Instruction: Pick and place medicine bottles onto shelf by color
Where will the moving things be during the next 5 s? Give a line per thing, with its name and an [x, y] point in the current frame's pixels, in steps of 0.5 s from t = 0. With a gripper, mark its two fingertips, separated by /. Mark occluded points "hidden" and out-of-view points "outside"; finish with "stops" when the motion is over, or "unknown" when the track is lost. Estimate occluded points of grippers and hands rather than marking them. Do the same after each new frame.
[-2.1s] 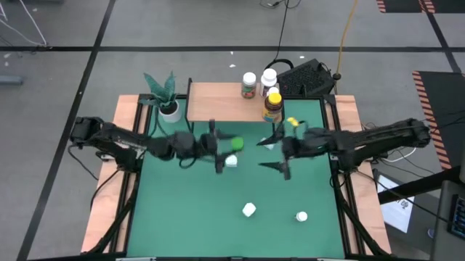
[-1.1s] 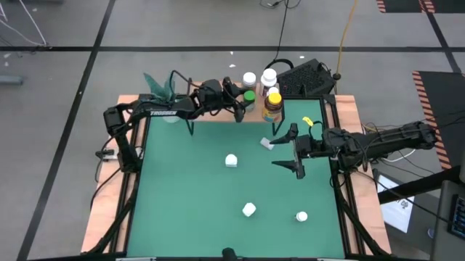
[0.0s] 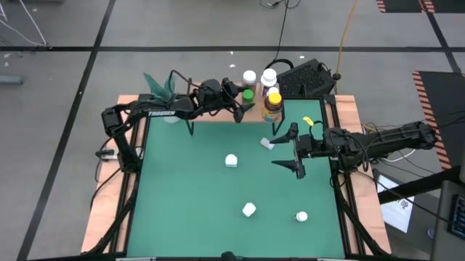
robot's left gripper: [248, 89]/[255, 103] [243, 98]/[248, 114] [243, 110]/[246, 121] [245, 103]/[250, 114] [244, 103]/[249, 112] [254, 105]/[259, 116] [257, 112]/[257, 113] [258, 111]/[258, 112] [255, 106]/[255, 106] [253, 104]/[253, 104] [241, 116]/[243, 121]

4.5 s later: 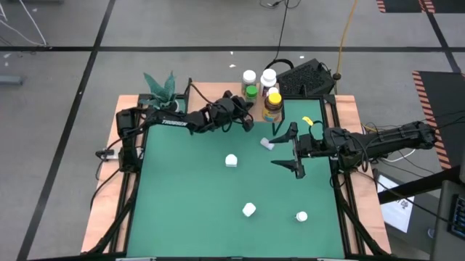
square white bottle: [231, 161] [231, 161] [231, 161] [231, 160] [230, 160] [231, 160] [235, 154] [245, 129] [248, 112] stops
robot's left gripper: [253, 104]/[253, 104] [241, 116]/[243, 121] [235, 152]/[236, 167] [229, 146]/[232, 162] [231, 152]/[232, 164] [234, 155]/[234, 165] [236, 152]/[237, 160] [248, 123]/[249, 132] [249, 103]/[252, 112] stops

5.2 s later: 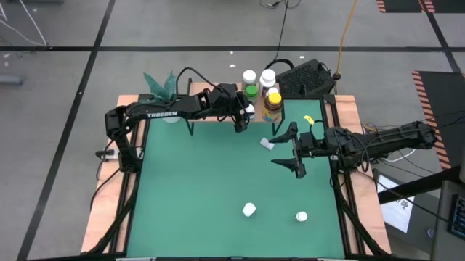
robot's left gripper: [251, 103]/[254, 113] [254, 98]/[257, 108] [253, 97]/[256, 109] [239, 108]/[244, 118] [236, 108]/[241, 116] [238, 108]/[243, 117] [238, 102]/[243, 110] [237, 109]/[241, 118] [243, 115]/[247, 124] [242, 107]/[247, 116] [242, 107]/[247, 115]

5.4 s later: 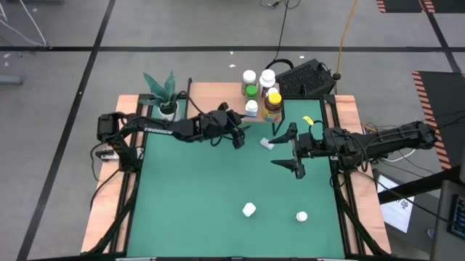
robot's left gripper: [246, 116]/[250, 125] [253, 123]/[254, 134] [255, 122]/[255, 132] [254, 117]/[255, 127] [252, 111]/[254, 121] [251, 139]/[251, 149] [252, 193]/[252, 205] [260, 204]/[264, 216] [256, 203]/[260, 214] [252, 199]/[258, 213] [254, 206]/[258, 218]
robot's right gripper: [271, 160]/[269, 143] [271, 160]/[269, 142] [272, 159]/[269, 141] [271, 159]/[269, 142] [271, 160]/[269, 142] [273, 167]/[269, 150] [274, 169]/[269, 152] [281, 185]/[273, 167] [288, 197]/[278, 179] stops

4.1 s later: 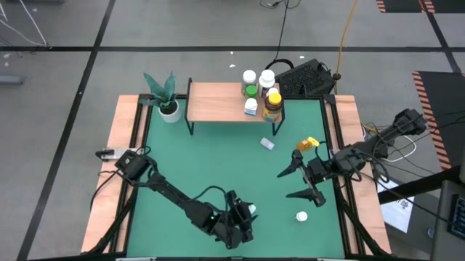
square white bottle: [249, 210] [249, 211] [249, 212] [248, 213] hidden hidden [232, 117] [229, 93] [229, 89] [229, 87] [229, 83]
robot's left gripper: [254, 203]/[258, 214] [252, 200]/[258, 213] [253, 205]/[258, 218] [248, 201]/[256, 217] [250, 203]/[254, 212] [244, 174]/[248, 183] [231, 108]/[235, 117] [232, 87]/[234, 95] [231, 85]/[232, 93] [232, 82]/[232, 90] [232, 78]/[232, 87]
robot's right gripper: [287, 196]/[278, 178] [286, 195]/[278, 177] [286, 196]/[278, 177] [286, 196]/[278, 177] [286, 196]/[278, 177] [287, 195]/[278, 177] [287, 192]/[279, 173] [285, 181]/[280, 161] [278, 166]/[277, 146] [266, 160]/[266, 141] [260, 164]/[260, 146]

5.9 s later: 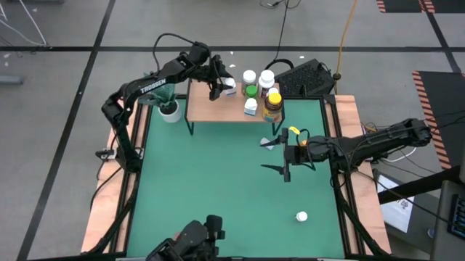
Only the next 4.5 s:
robot's left gripper: [232, 79]/[232, 88] [232, 78]/[232, 90] [233, 76]/[233, 89] [232, 74]/[233, 88] [234, 87]/[234, 103] [241, 136]/[239, 148] [245, 156]/[243, 166] [257, 174]/[254, 184] [267, 180]/[263, 190] [267, 178]/[261, 193]
robot's right gripper: [261, 164]/[260, 146] [261, 165]/[261, 147] [261, 165]/[261, 147] [261, 165]/[261, 147] [261, 165]/[261, 147] [262, 165]/[261, 148] [261, 167]/[261, 150] [260, 178]/[263, 162] [267, 189]/[269, 174] [266, 190]/[269, 175]

